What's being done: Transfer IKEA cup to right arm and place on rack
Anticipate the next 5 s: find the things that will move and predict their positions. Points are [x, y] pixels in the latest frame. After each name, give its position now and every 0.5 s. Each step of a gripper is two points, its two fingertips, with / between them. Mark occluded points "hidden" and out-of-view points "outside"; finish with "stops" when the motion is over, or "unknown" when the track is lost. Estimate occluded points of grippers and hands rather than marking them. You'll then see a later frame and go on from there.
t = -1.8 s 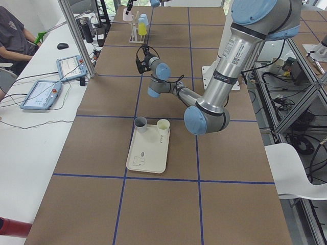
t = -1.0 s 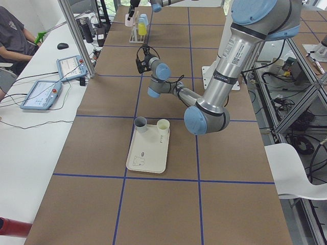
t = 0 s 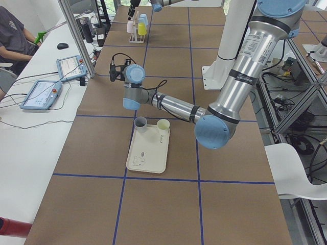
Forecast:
robot's left gripper: [126, 83]/[126, 67] [129, 114]/[131, 99] [127, 127]/[130, 113] [127, 131]/[131, 119] [133, 134]/[138, 122] [137, 133]/[140, 125] [139, 127]/[139, 126] [133, 112]/[133, 112] [134, 79]/[134, 79] [141, 54]/[141, 53] [145, 38]/[145, 38]
robot's right gripper: [130, 21]/[129, 17] [133, 21]/[133, 17] [135, 21]/[134, 17] [135, 21]/[135, 18] [136, 21]/[135, 18] [136, 21]/[135, 18] [136, 21]/[135, 18] [135, 22]/[135, 19] [138, 21]/[140, 21] [146, 20]/[148, 26] [151, 14]/[154, 24]

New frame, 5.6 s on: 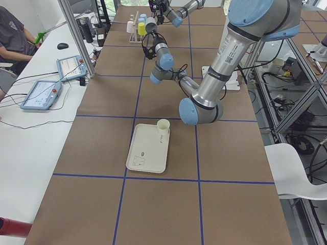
grey cup: [151, 25] [155, 24] [157, 24] [158, 24] [155, 24] [147, 23] [139, 22] [132, 14] [127, 9] [127, 10] [127, 12]
robot's left gripper: [153, 31]/[153, 31] [157, 30]/[157, 29] [160, 29]/[160, 29] [160, 30]/[159, 29] [160, 35]/[155, 27] [152, 48]/[148, 37] [142, 62]/[139, 49] [139, 68]/[136, 55] stops
robot's right gripper: [154, 13]/[157, 25] [154, 15]/[158, 27] [156, 16]/[159, 28] [156, 19]/[159, 28] [156, 19]/[159, 28] [148, 18]/[150, 26] [139, 18]/[141, 23] [132, 12]/[133, 12] [128, 9]/[129, 6] [125, 10]/[126, 7] [126, 12]/[127, 9]

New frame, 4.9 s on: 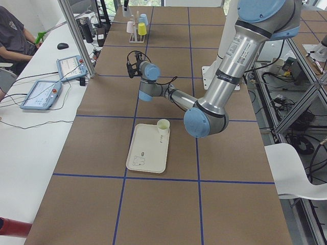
grey cup: [127, 12] [128, 13] [129, 15] [130, 17] [131, 20] stops
robot's left gripper: [139, 69]/[136, 56] [139, 69]/[136, 56] [139, 69]/[136, 56] [139, 69]/[136, 56] [139, 70]/[136, 56] [132, 77]/[130, 63] [127, 102]/[128, 88] [138, 124]/[139, 109] [137, 132]/[141, 118] [140, 131]/[145, 118] [153, 133]/[158, 121]
robot's right gripper: [126, 12]/[127, 8] [129, 14]/[130, 10] [130, 16]/[131, 13] [131, 17]/[132, 14] [131, 18]/[132, 14] [130, 18]/[131, 13] [130, 19]/[132, 15] [131, 21]/[134, 18] [133, 22]/[135, 19] stops

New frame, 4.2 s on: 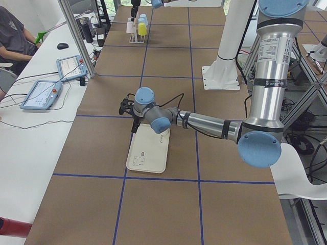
cream cup: hidden hidden hidden [163, 126] [164, 126] [164, 125] hidden hidden hidden [156, 48] [157, 43]
robot's left gripper: [135, 131]/[139, 118] [146, 133]/[151, 120] [157, 133]/[161, 121] [160, 137]/[164, 124] [163, 136]/[165, 128] [164, 131]/[164, 131] [155, 119]/[155, 118] [150, 94]/[150, 94] [152, 74]/[152, 74] [156, 59]/[156, 58] [157, 48]/[157, 47]
robot's right gripper: [133, 22]/[135, 19] [134, 23]/[136, 19] [135, 23]/[137, 19] [136, 23]/[138, 19] [136, 22]/[138, 19] [136, 22]/[138, 18] [137, 20]/[139, 18] [141, 22]/[144, 21] [147, 24]/[150, 25] [151, 25]/[154, 28] [154, 22]/[157, 28]

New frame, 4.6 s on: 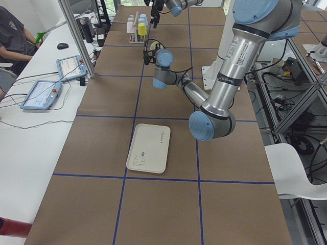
cream cup: [156, 48] [157, 42] [158, 35] [160, 29] [162, 27] [163, 26] [165, 26] [166, 26] [162, 26] [158, 25] [154, 25]
robot's left gripper: [157, 54]/[157, 54] [157, 45]/[157, 45] [160, 36]/[160, 36] [163, 34]/[163, 34] [165, 31]/[165, 31] [168, 31]/[168, 30] [169, 31]/[169, 30] [169, 30]/[169, 30] [171, 36]/[165, 29] [166, 42]/[158, 34] [151, 59]/[146, 49]
robot's right gripper: [152, 25]/[155, 29] [156, 20]/[158, 28] [160, 19]/[162, 30] [162, 18]/[164, 29] [163, 18]/[165, 30] [164, 18]/[166, 30] [164, 19]/[166, 30] [164, 20]/[166, 29] [164, 20]/[166, 29] [161, 19]/[162, 27] [153, 21]/[153, 28]

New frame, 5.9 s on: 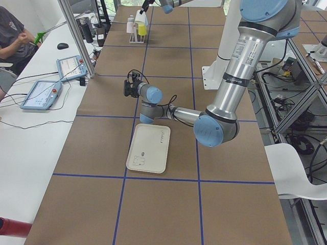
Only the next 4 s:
cream cup: [141, 18] [132, 6] [129, 5] [127, 7] [128, 9] [129, 11] [130, 13] [130, 15] [131, 18]
robot's left gripper: [121, 99]/[123, 85] [104, 117]/[108, 104] [93, 132]/[100, 119] [98, 143]/[106, 130] [102, 145]/[109, 131] stops
robot's right gripper: [137, 12]/[137, 13] [132, 5]/[133, 4] [127, 4]/[128, 1] [127, 8]/[128, 5] [128, 10]/[129, 7] [129, 11]/[130, 9] [130, 12]/[131, 9] stops

